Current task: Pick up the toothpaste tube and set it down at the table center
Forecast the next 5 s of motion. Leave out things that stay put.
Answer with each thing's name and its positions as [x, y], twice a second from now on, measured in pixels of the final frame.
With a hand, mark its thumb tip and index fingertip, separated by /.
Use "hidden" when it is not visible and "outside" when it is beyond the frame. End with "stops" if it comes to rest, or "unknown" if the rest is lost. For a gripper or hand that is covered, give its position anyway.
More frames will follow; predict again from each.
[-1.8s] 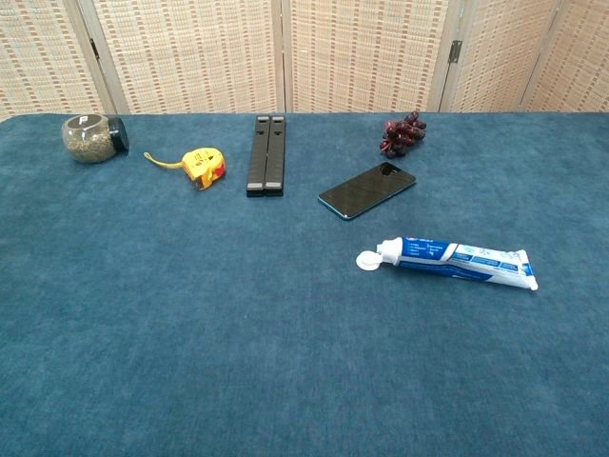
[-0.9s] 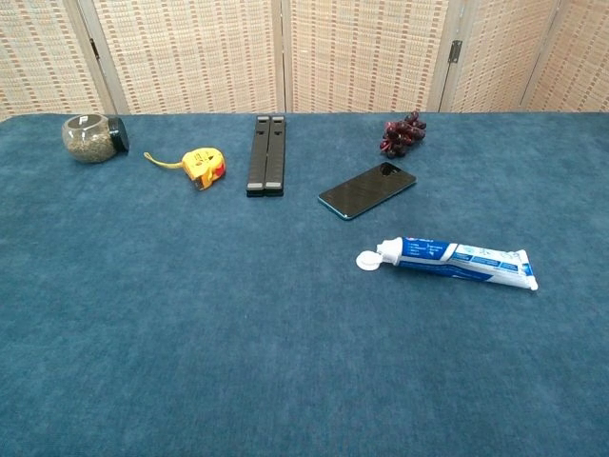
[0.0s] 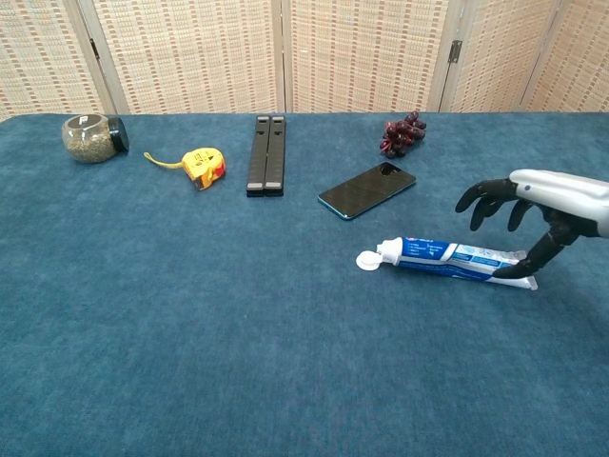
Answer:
blue and white toothpaste tube: [452, 263] [452, 263] [452, 263] [450, 257] [419, 238] [341, 223] [241, 183] [216, 141] [224, 113] [214, 110] [204, 117]
right robot hand: [494, 274]/[458, 209] [453, 278]/[433, 241] [452, 272]/[437, 242] [444, 264]/[434, 236] [418, 244]/[408, 214] [346, 231]/[338, 194] [252, 199]/[249, 157] [223, 156]/[227, 115] [228, 128]/[235, 88] [217, 123]/[223, 84] [206, 129]/[211, 91]
left robot hand: outside outside outside outside outside outside [0, 0]/[46, 0] [9, 11]/[65, 8] [34, 26]/[69, 14] [68, 74]/[82, 23] [91, 78]/[105, 21]

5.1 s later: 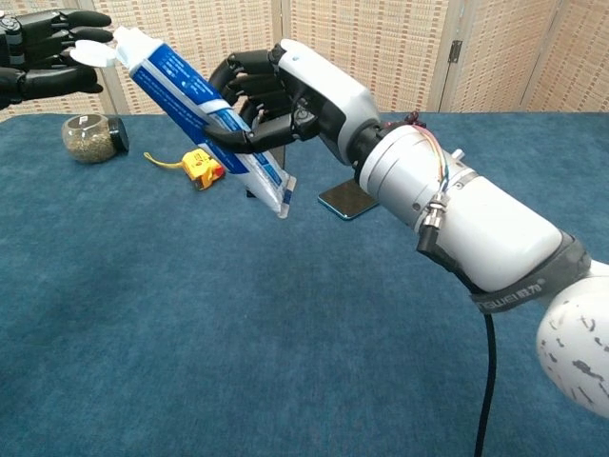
blue and white toothpaste tube: [203, 118] [198, 129] [187, 144] [187, 157] [162, 170] [145, 175] [147, 186] [148, 189] [166, 200] [251, 229] [316, 270]
right robot hand: [205, 130]/[209, 93] [203, 144]/[207, 104] [193, 159]/[197, 120] [192, 173]/[196, 134] [167, 183]/[172, 146] [147, 188]/[154, 151] [145, 193]/[153, 159] [145, 197]/[152, 162] [164, 208]/[167, 172] [249, 236]/[239, 204] [329, 263]/[297, 226]
left robot hand: [95, 76]/[110, 20] [96, 70]/[117, 27] [96, 62]/[120, 24] [54, 15]/[110, 6] [30, 0]/[136, 0] [59, 0]/[184, 15] [124, 7]/[206, 48] [123, 9]/[207, 57] [110, 7]/[194, 53] [70, 6]/[153, 44] [60, 10]/[139, 49]

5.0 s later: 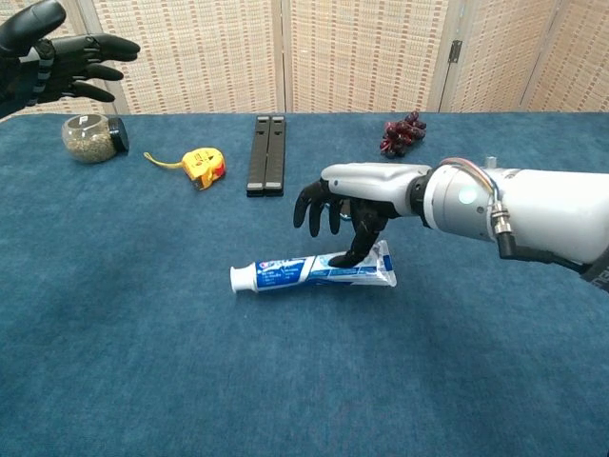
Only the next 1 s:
right robot hand: [329, 263]/[297, 226] [420, 209]/[379, 131] outside
left robot hand: [60, 10]/[139, 49] [69, 112]/[80, 47] outside

